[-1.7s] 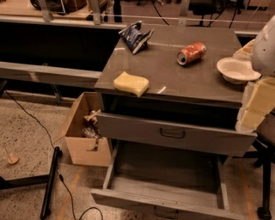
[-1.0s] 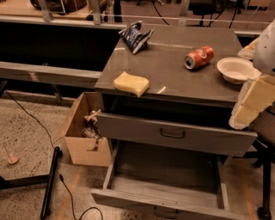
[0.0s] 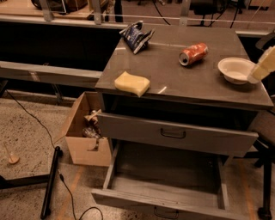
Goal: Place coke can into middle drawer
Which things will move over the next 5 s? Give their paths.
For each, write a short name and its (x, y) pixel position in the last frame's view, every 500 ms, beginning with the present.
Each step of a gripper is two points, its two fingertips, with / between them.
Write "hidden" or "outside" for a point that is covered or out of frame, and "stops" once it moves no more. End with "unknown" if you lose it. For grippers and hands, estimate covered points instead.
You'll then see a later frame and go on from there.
red coke can: (194, 54) (199, 57) (200, 58) (197, 57) (194, 55) (197, 56) stops
robot gripper: (253, 76)/(251, 80) (263, 54)/(261, 89) (264, 42)/(262, 90) (258, 28)/(262, 83) (253, 4)/(266, 69) (244, 1)/(256, 59) (236, 0)/(246, 54) (224, 0)/(234, 53) (210, 2)/(224, 54) (201, 7)/(218, 58) (196, 13)/(215, 60)

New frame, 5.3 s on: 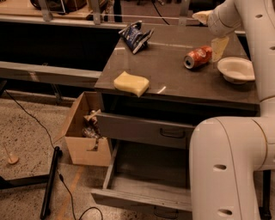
red coke can: (199, 57) (197, 56) (195, 55) (194, 55) (196, 57) (197, 58) (197, 58) (204, 51) (217, 53) (233, 60) (235, 68)
white bowl: (239, 70) (239, 70) (239, 70) (240, 71) (242, 71) (243, 71) (243, 71) (243, 71) (243, 71) (243, 71) (246, 73)
robot gripper: (193, 16)/(214, 61) (190, 21)/(214, 63) (187, 25)/(213, 65) (185, 31)/(213, 67) (186, 37)/(211, 67) (188, 44)/(208, 67) (191, 49)/(205, 65) (199, 42)/(214, 59) (212, 44)/(226, 62) (227, 51)/(241, 71) (229, 58)/(241, 80)

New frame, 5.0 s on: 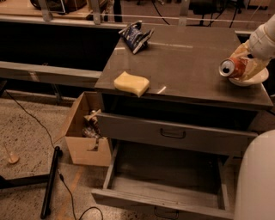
red coke can: (235, 68) (238, 67) (238, 71) (236, 78) (226, 100) (215, 130) (210, 161) (201, 182) (190, 189) (189, 186) (183, 181)
robot gripper: (229, 58)/(241, 80) (233, 56)/(245, 78) (233, 59)/(247, 84) (232, 65)/(248, 93) (223, 87)/(236, 117) (213, 118)/(221, 148) (209, 148)/(214, 179) (200, 169)/(205, 199) (188, 178)/(192, 205) (188, 174)/(191, 200) (183, 170)/(186, 195)

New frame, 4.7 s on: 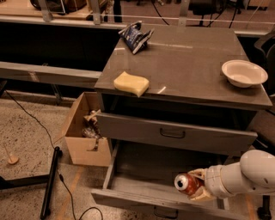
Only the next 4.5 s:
red coke can: (189, 184) (181, 179) (177, 178) (174, 179) (171, 178) (172, 178) (169, 184) (166, 190) (165, 188) (165, 187)
robot gripper: (188, 173)/(190, 199) (180, 168)/(184, 192) (176, 168)/(179, 191) (174, 169)/(176, 191) (171, 169)/(172, 190) (173, 169)/(173, 191) (178, 162)/(177, 196) (186, 157)/(184, 196) (196, 163)/(194, 184) (203, 167)/(201, 176)

